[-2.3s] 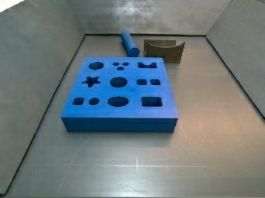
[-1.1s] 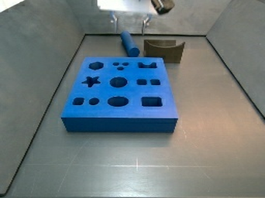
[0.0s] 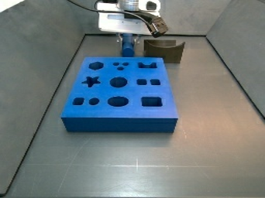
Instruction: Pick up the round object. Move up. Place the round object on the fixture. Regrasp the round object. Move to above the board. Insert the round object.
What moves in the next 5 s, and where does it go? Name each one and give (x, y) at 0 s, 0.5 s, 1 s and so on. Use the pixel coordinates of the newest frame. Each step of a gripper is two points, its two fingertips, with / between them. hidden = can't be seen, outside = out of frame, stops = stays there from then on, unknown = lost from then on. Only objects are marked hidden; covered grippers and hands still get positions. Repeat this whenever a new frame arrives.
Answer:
blue cylinder: (128, 44) (128, 43) (129, 39) (129, 28) (130, 14) (131, 4) (137, 1) (149, 2) (159, 3) (169, 3) (167, 5)
gripper: (133, 51)/(124, 50) (135, 50)/(125, 49) (135, 46)/(125, 46) (135, 34)/(125, 34) (136, 20)/(125, 20) (136, 5)/(125, 5) (144, 2)/(132, 2) (157, 4)/(145, 5) (169, 5)/(156, 6) (177, 8)/(164, 9) (177, 8)/(163, 10)

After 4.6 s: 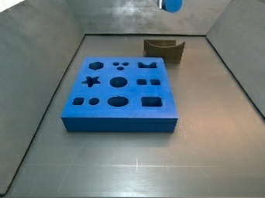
blue cylinder: (171, 3) (167, 6) (166, 9) (166, 13) (165, 26) (164, 37) (164, 40) stops
gripper: (177, 9)/(164, 10) (177, 9)/(164, 9) (177, 8)/(164, 8) (178, 8)/(164, 8) (174, 29)/(161, 29) (180, 41)/(153, 40) (185, 23)/(156, 23) (192, 0)/(160, 1) outside outside outside

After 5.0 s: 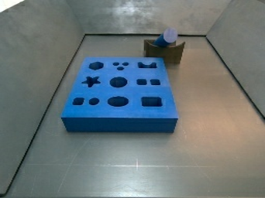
blue cylinder: (164, 40) (164, 40) (164, 40) (164, 40) (164, 40) (165, 39) (165, 39) (168, 32) (176, 12) (175, 2) hidden
gripper: outside outside outside outside outside (185, 18)/(157, 18) (181, 37)/(155, 37) (176, 34)/(165, 34) (185, 8)/(173, 8) outside outside

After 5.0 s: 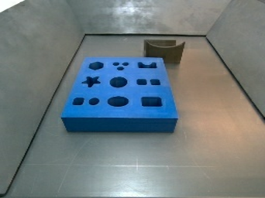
blue cylinder: hidden hidden (155, 1) (135, 3) (133, 5) (132, 11) (125, 33) (120, 48) (119, 50) (118, 51) (117, 51)
gripper: outside outside outside outside outside outside (140, 17)/(119, 15) (132, 36)/(113, 35) (130, 38)/(111, 37) (126, 39)/(107, 37) (129, 39)/(110, 38)

